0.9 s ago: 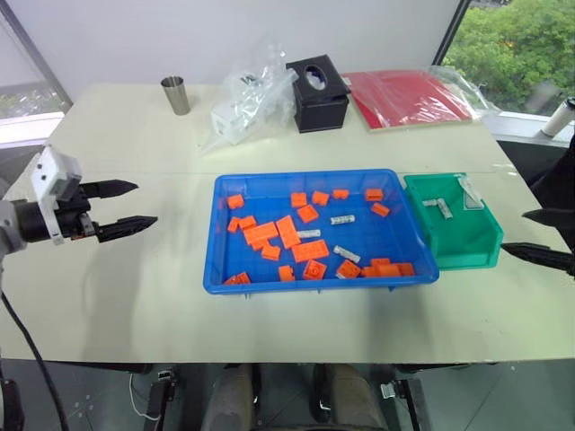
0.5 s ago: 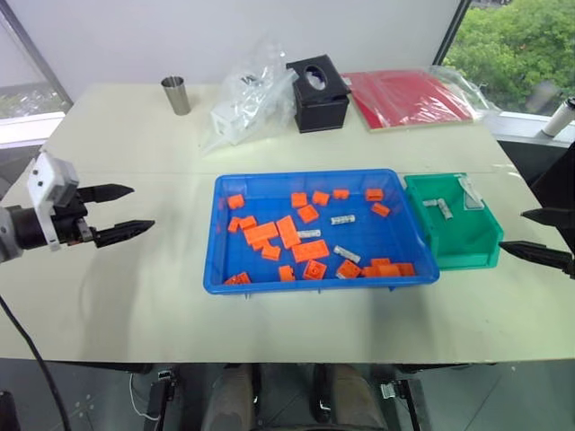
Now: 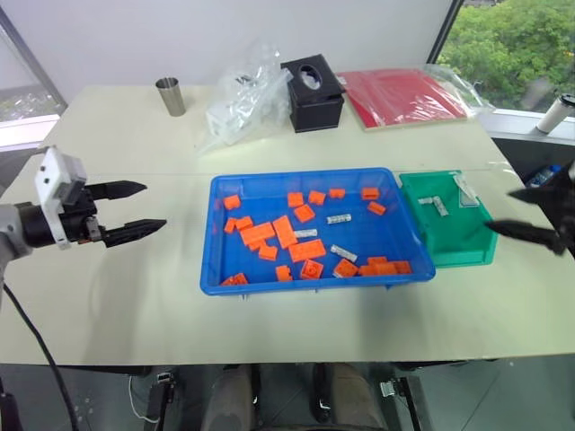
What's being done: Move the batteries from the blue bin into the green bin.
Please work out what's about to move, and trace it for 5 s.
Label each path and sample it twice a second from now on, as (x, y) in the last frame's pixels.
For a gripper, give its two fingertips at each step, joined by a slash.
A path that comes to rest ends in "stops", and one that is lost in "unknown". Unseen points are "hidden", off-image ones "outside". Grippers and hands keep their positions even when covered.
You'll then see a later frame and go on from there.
long orange brick: (284, 232) (284, 232) (284, 232) (281, 228) (276, 209) (245, 216) (240, 225) (234, 233) stops
silver battery: (305, 233) (305, 233) hidden hidden (305, 240) (305, 240) (305, 239) (306, 237) (319, 218) (377, 169) hidden
left gripper: (147, 187)/(167, 221) (189, 193)/(203, 233) (201, 200)/(216, 242) (203, 197)/(218, 239) (208, 189)/(223, 230) (217, 182)/(232, 225) (217, 183)/(232, 225) (217, 183)/(233, 225) (224, 185)/(238, 227) (239, 190)/(249, 234) (244, 190)/(253, 234)
right gripper: (507, 193)/(483, 224) (331, 177)/(314, 202) (296, 219)/(280, 234) (278, 225)/(270, 232) (277, 205)/(271, 211) (253, 213)/(247, 219) (277, 216)/(272, 230) (300, 220)/(296, 241) (322, 210)/(318, 224) (376, 173)/(370, 181) (366, 199)/(354, 215)

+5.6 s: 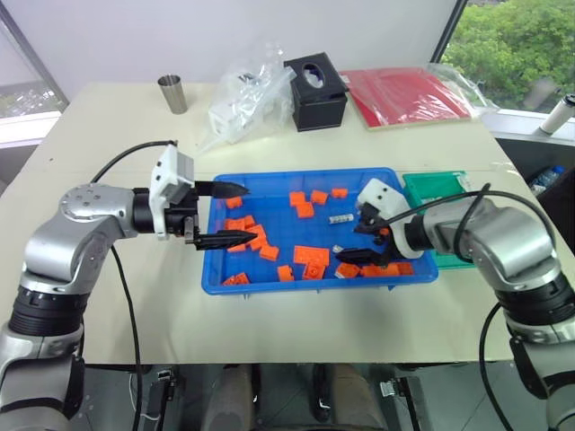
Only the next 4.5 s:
silver battery: hidden hidden (464, 241) (456, 237) (456, 237) hidden (457, 238) (453, 235) hidden (461, 240)
silver battery: (346, 254) (346, 254) (365, 207) (456, 236) (437, 241) hidden hidden hidden hidden hidden
silver battery: (341, 219) (341, 219) (344, 219) (338, 218) (338, 218) (338, 219) (339, 223) (335, 223) (337, 223) (380, 195)
left gripper: (250, 191)/(258, 235) (249, 189)/(258, 233) (250, 185)/(259, 229) (252, 183)/(261, 227) (249, 182)/(259, 227) (245, 182)/(256, 227) (251, 179)/(261, 223) (257, 176)/(265, 220) (258, 182)/(266, 226) (254, 183)/(262, 226)
right gripper: (353, 231)/(335, 256) (341, 251)/(334, 257) (361, 202)/(355, 208) (457, 179)/(428, 198) (353, 182)/(343, 211) (341, 202)/(334, 225) (364, 188)/(357, 197) (382, 186)/(371, 194) (344, 214)/(337, 219) (380, 193)/(374, 198)

